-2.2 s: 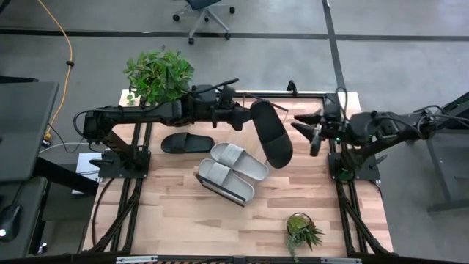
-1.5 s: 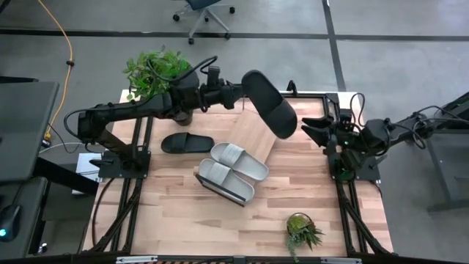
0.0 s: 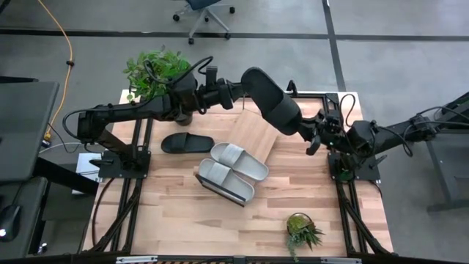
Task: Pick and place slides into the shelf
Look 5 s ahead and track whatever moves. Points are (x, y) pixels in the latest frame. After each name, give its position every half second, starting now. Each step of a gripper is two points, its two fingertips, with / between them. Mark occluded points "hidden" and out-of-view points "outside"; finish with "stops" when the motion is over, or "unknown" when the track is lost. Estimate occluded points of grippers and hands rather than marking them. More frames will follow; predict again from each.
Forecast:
black slide sandal: (272, 101) (292, 81) (286, 101) (279, 120) (265, 130) (263, 127) (262, 125) stops
robot's left gripper: (252, 83)/(253, 84) (250, 93)/(254, 95) (252, 124)/(253, 128) (238, 149)/(238, 154) (219, 155)/(219, 160) stops
robot's right gripper: (290, 120)/(291, 119) (307, 102)/(307, 102) (312, 115)/(312, 115) (296, 132)/(296, 132) (282, 139)/(282, 139) (278, 136)/(278, 136) (277, 131)/(277, 131) (276, 131)/(276, 131) (277, 130)/(277, 130) stops

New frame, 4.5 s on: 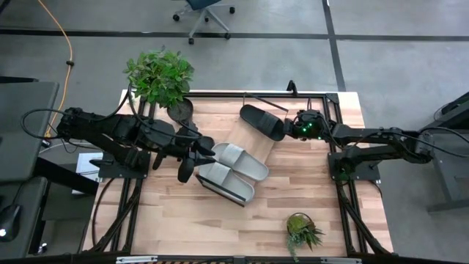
robot's right gripper: (277, 129)/(279, 129) (277, 127)/(281, 129) (280, 124)/(284, 126) (282, 125)/(286, 127) (284, 130)/(288, 132) (278, 129)/(282, 132) (274, 128)/(278, 131) (273, 126)/(276, 130) (274, 125)/(276, 127) (274, 127)/(275, 127) (272, 131)/(272, 131)

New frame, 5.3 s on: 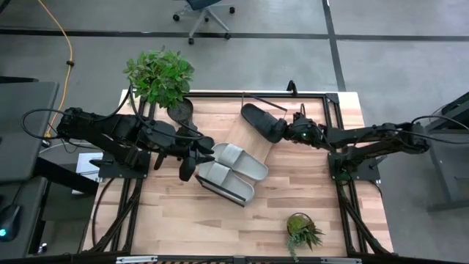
robot's left gripper: (214, 153)/(214, 159) (214, 153)/(214, 158) (214, 153)/(214, 158) (214, 153)/(214, 158) (214, 153)/(214, 158) (214, 152)/(215, 157) (214, 152)/(215, 157) (214, 152)/(215, 157) (214, 152)/(215, 157) (212, 152)/(213, 158) (202, 148)/(204, 153)

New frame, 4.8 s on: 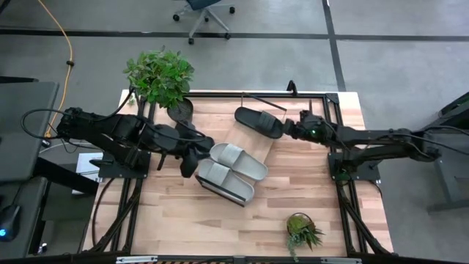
robot's left gripper: (208, 150)/(210, 155) (185, 141)/(188, 144) (166, 143)/(171, 144) (163, 150)/(169, 150) (162, 144)/(168, 143) (174, 139)/(180, 139) (170, 142)/(176, 142) (171, 145)/(177, 145) (167, 144)/(174, 144) (171, 145)/(177, 145) (174, 145)/(180, 145)
robot's right gripper: (277, 125)/(279, 126) (274, 134)/(276, 134) (271, 136)/(272, 135) (271, 138)/(271, 137) stops

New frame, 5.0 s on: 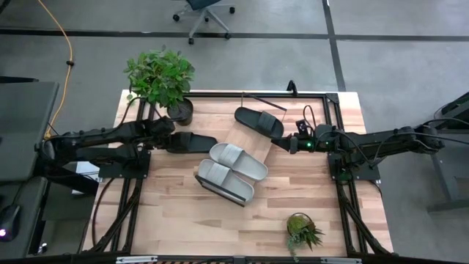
robot's left gripper: (174, 145)/(180, 145) (175, 143)/(181, 142) (176, 142)/(182, 141) (179, 142)/(184, 141) (179, 142)/(183, 141) (181, 142)/(181, 142) (181, 142)/(181, 142) (179, 144)/(184, 142) (179, 143)/(184, 141) (183, 143)/(188, 141) (184, 141)/(188, 139)

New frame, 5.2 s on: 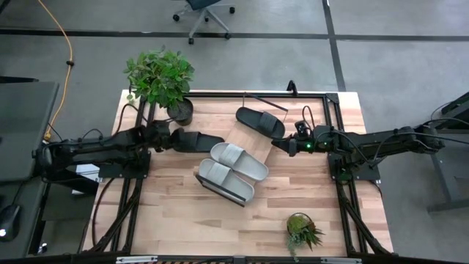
black slide sandal: (198, 143) (198, 143) (198, 142) (195, 139) (190, 133) (186, 125) (190, 126) (199, 119) (214, 128) (228, 132) (235, 133)
robot's left gripper: (183, 141)/(187, 140) (186, 142)/(189, 140) (187, 142)/(188, 142) (186, 138)/(186, 138) (180, 132)/(180, 132) (177, 123)/(177, 123) (177, 122)/(177, 122) (182, 116)/(182, 116) (198, 124)/(198, 124) (214, 132)/(214, 132) (222, 134)/(222, 134)

